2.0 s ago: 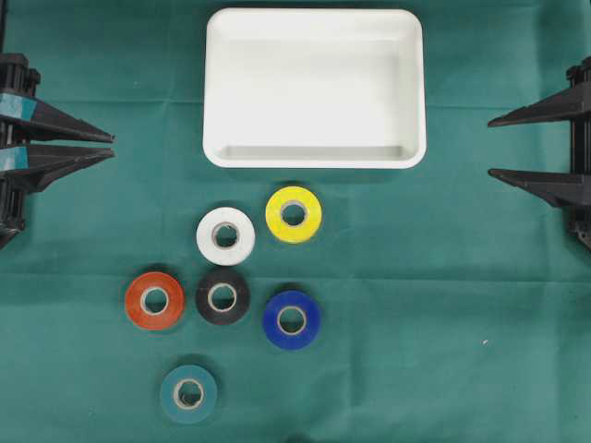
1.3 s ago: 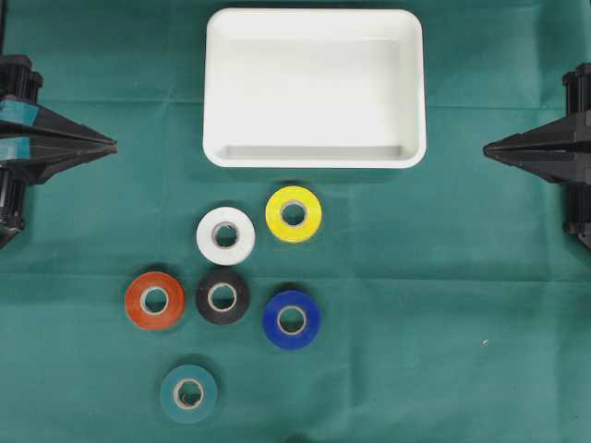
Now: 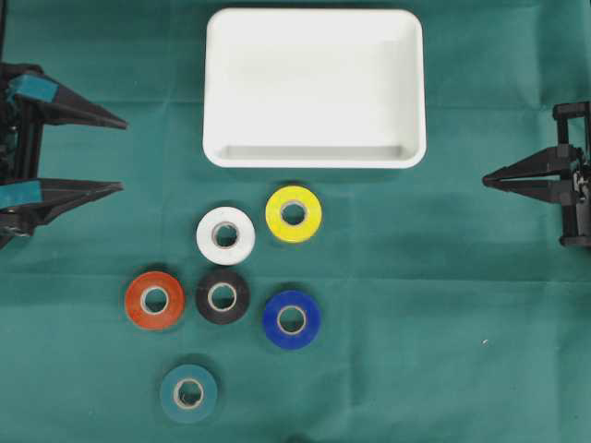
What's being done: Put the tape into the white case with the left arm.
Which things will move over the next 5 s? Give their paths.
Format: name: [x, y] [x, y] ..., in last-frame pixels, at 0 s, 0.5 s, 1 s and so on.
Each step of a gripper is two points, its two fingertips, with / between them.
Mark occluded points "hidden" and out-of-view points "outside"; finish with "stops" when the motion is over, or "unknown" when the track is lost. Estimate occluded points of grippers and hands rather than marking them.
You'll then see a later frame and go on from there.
left gripper: [127, 125]/[124, 186] [165, 144]/[162, 200] [179, 158]/[176, 211] [183, 163]/[180, 215] [181, 200]/[173, 254] [166, 260]/[144, 314] [159, 291]/[131, 344] [181, 305]/[154, 357] [208, 350]/[181, 396] [218, 352]/[190, 399] [215, 355]/[189, 396]
right gripper: [482, 178]/[482, 183] [489, 182]/[489, 187] [489, 183]/[489, 187] stops

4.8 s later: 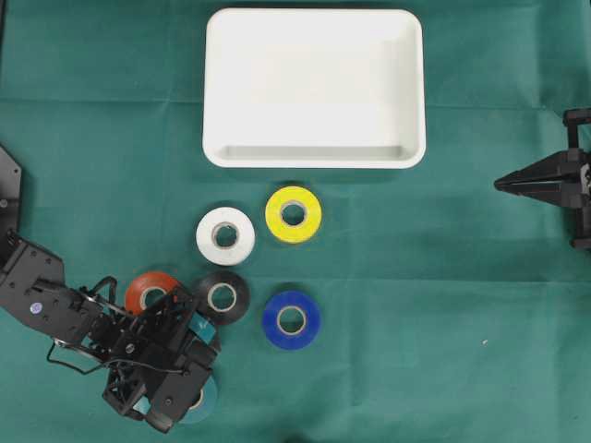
teal tape roll: [188, 394] [187, 393] [180, 396] [196, 351] [221, 244] [232, 166] [239, 126] [247, 125] [253, 117] [256, 113] [256, 113]
left gripper: [220, 351]/[189, 399] [205, 364]/[188, 391] [192, 371]/[181, 391] [201, 326]/[193, 347] [216, 221]/[214, 242] [225, 143]/[227, 162] [233, 102]/[237, 120] [238, 102]/[241, 126] [229, 97]/[232, 142] [210, 118]/[211, 175] [176, 157]/[171, 213]

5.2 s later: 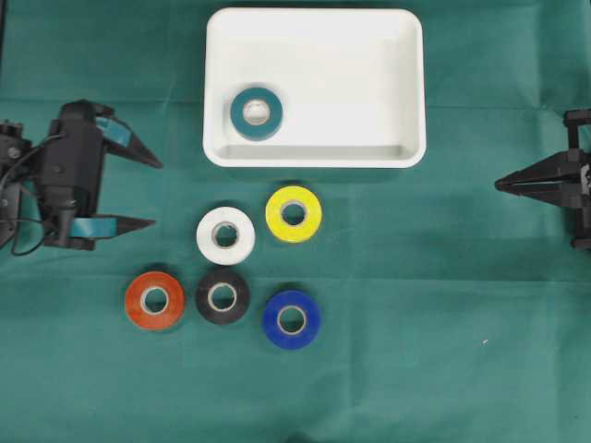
red tape roll: [154, 300] [154, 300] [154, 300] [154, 300] [154, 300] [154, 300] [154, 300] [154, 300] [153, 298] [151, 295] [159, 267]
left gripper: [163, 166]/[155, 222] [144, 178]/[135, 233] [126, 189]/[115, 245] [108, 201]/[94, 256] [128, 215]/[113, 268] [147, 229]/[132, 280] [164, 240]/[148, 290] [175, 246]/[158, 295] [173, 253]/[159, 293] [168, 260]/[157, 289] [172, 238]/[165, 259]

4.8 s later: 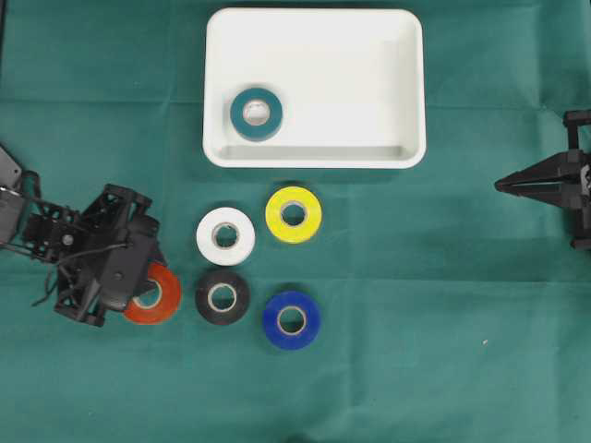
red tape roll: [150, 293] [173, 230] [197, 166] [225, 100] [244, 62] [249, 62] [253, 62] stops
left gripper: [165, 265]/[156, 287] [181, 200]/[177, 221] [197, 134]/[198, 155] [221, 70]/[226, 90] [236, 29]/[243, 53] [235, 20]/[245, 55] [234, 12]/[247, 57] [212, 40]/[222, 91] [176, 92]/[182, 144] [151, 143]/[150, 198] [143, 187]/[134, 241]

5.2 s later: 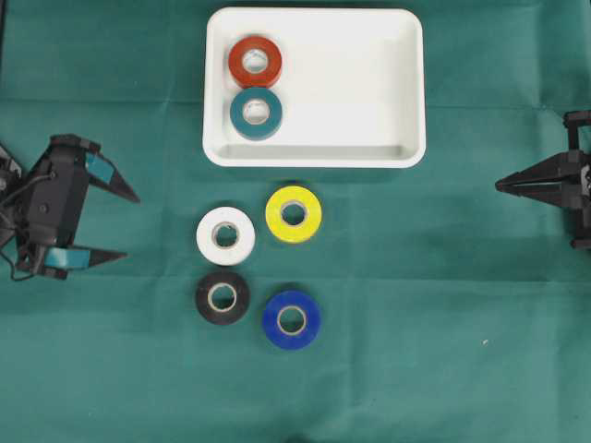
black tape roll: [222, 296] [222, 296] [222, 296] [222, 296] [222, 296] [222, 296] [222, 296] [221, 303] [214, 303] [218, 272] [232, 225]
left gripper: [139, 201]/[127, 255] [137, 210]/[122, 264] [141, 221]/[125, 273] [172, 256]/[151, 306] [208, 274]/[185, 329] [220, 280]/[195, 334] [225, 283]/[198, 336] [223, 294]/[205, 328] [213, 297]/[202, 320] [216, 266]/[207, 289] [230, 219]/[222, 242]

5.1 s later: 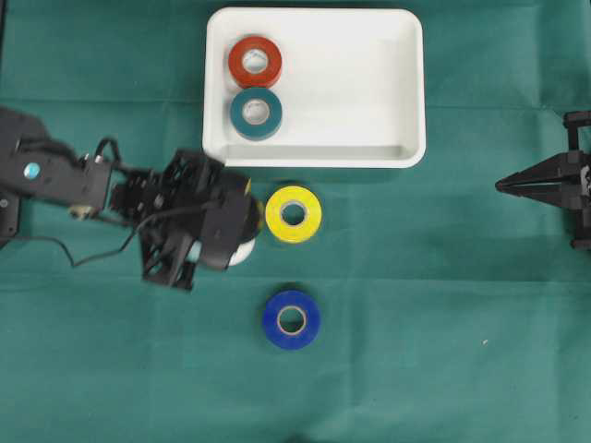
black tape roll: [235, 218] [283, 152] [316, 113] hidden hidden hidden [315, 121] stops
left gripper: [232, 211]/[224, 234] [279, 146]/[274, 170] [313, 106]/[309, 130] [322, 96]/[314, 144] [319, 94]/[308, 159] [280, 121]/[268, 179] [240, 148]/[229, 199] [208, 165]/[198, 212] [183, 173]/[173, 220] [157, 182]/[148, 227] [149, 194]/[137, 239]

